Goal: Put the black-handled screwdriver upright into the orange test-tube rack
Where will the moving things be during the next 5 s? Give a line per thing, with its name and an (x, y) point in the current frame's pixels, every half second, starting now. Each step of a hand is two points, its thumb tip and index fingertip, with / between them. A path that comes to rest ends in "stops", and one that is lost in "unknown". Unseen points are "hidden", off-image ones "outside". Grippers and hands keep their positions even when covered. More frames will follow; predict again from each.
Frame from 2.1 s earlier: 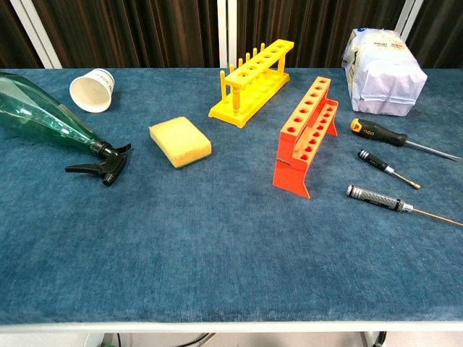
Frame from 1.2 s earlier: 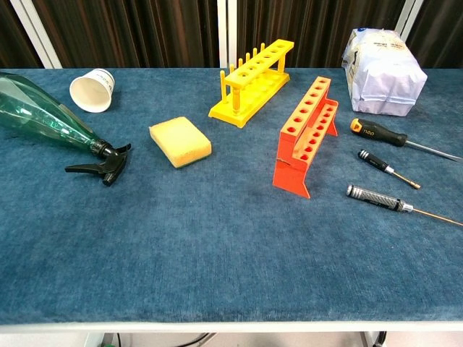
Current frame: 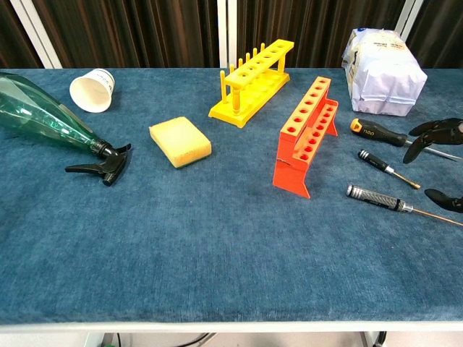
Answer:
long silver-black screwdriver: (394, 203) (394, 203) (394, 203) (393, 192) (373, 124) (320, 43) (300, 35) (307, 44) (310, 52) (308, 62) (304, 86)
black and silver robot hand: (427, 192)/(406, 160) (401, 202)/(386, 179) (384, 210)/(370, 189) (381, 196)/(373, 186) (362, 117)/(363, 107) (334, 27)/(325, 19) (314, 4)/(309, 0) (320, 12)/(315, 2) (322, 26)/(317, 14) (318, 45)/(314, 34) (310, 74)/(307, 63)

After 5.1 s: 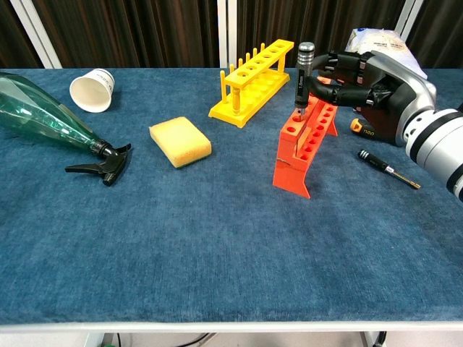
long silver-black screwdriver: (302, 91) (299, 98) stops
black and silver robot hand: (308, 81)/(306, 69) (304, 91)/(302, 77) (311, 88)/(305, 65) (364, 50)/(368, 30) (431, 66)/(428, 51) (450, 135)/(440, 117) (409, 158)/(408, 142) (378, 160)/(383, 147) (366, 166)/(373, 154) (358, 172)/(365, 163) (370, 175)/(369, 166)

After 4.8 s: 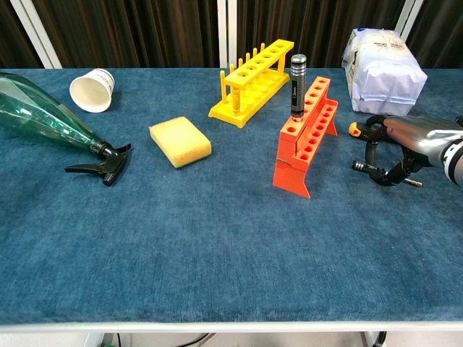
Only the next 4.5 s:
small black screwdriver: (383, 173) (381, 173) (381, 139) (366, 57) (330, 33) (316, 45) (319, 49) (319, 61) (319, 79) (319, 83)
black and silver robot hand: (371, 175)/(370, 166) (368, 176)/(367, 166) (370, 137)/(369, 129) (363, 49)/(364, 39) (330, 22)/(333, 12) (315, 37)/(319, 28) (319, 41)/(322, 32) (317, 50)/(320, 36) (326, 51)/(331, 20) (372, 34)/(387, 3)

